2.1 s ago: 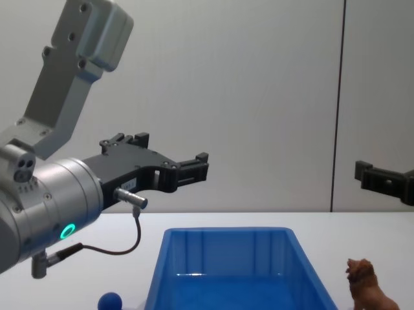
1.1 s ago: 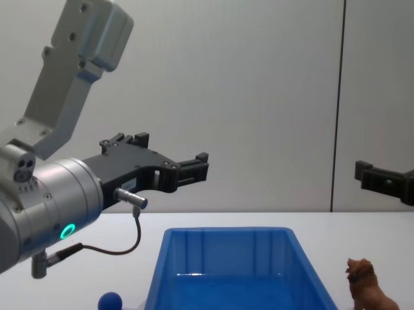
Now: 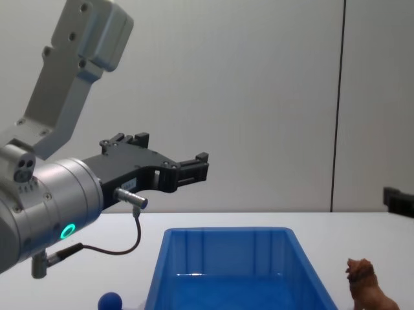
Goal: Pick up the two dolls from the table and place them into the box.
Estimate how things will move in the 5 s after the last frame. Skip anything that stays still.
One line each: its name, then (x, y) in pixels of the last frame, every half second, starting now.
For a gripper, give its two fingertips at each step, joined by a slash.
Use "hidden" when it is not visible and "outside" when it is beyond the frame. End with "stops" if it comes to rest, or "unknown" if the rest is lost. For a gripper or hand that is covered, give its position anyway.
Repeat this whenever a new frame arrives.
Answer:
pink toy pig: hidden hidden hidden hidden hidden hidden (389, 211) (341, 197) (272, 266) (248, 292) (248, 292)
robot's right gripper: (385, 197)/outside (406, 245)/outside (409, 284)/outside outside outside outside (393, 225)/outside (329, 197)/(350, 193) (256, 201)/(286, 193) (238, 214)/(291, 201) (284, 213)/(339, 201)

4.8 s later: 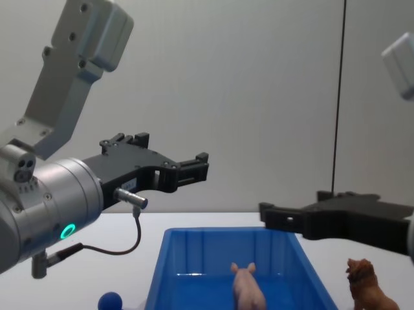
pink toy pig: (248, 292) (248, 292) (248, 292) (248, 292) (248, 292) (248, 292) (248, 292) (226, 285) (212, 282) stops
brown toy lion: (370, 294) (370, 294) (370, 294) (370, 294) (367, 294) (357, 254) (311, 218) (274, 258) (264, 294) stops
robot's left gripper: (145, 142)/(200, 162) (145, 142)/(200, 162) (145, 142)/(200, 162) (145, 142)/(200, 162) (145, 142)/(200, 162) (145, 142)/(200, 162) (145, 142)/(200, 162) (145, 142)/(200, 162) (145, 142)/(200, 162) (145, 142)/(200, 162) (135, 153)/(190, 172)
robot's right gripper: (263, 213)/(318, 200) (324, 227)/(382, 215) (350, 268)/(408, 256) outside/(393, 298) outside (358, 275)/(375, 270) (304, 224)/(321, 219) (265, 228)/(296, 218) (270, 225)/(323, 210) (321, 216)/(379, 204) (343, 214)/(403, 204)

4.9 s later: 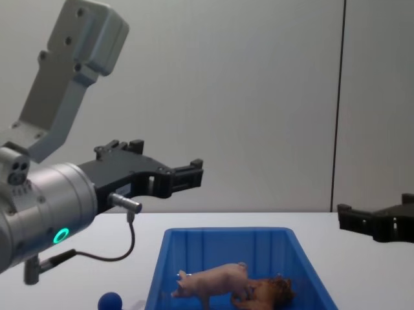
blue gourd-shaped toy: (110, 308) (110, 308) (110, 308) (110, 308) (110, 308) (114, 297) (126, 269) (137, 241) (163, 213) (191, 282) (200, 301)
robot's left gripper: (140, 149)/(195, 168) (107, 181)/(163, 197) (84, 222)/(140, 235) (77, 261)/(132, 275) (80, 287)/(129, 301) (90, 300)/(115, 308) (99, 289)/(112, 293) (118, 240)/(127, 243) (159, 198)/(165, 201) (195, 182)/(222, 194) (200, 175)/(249, 197)
robot's right gripper: (341, 214)/(401, 204) (349, 214)/(410, 204) (351, 214)/(413, 204) stops

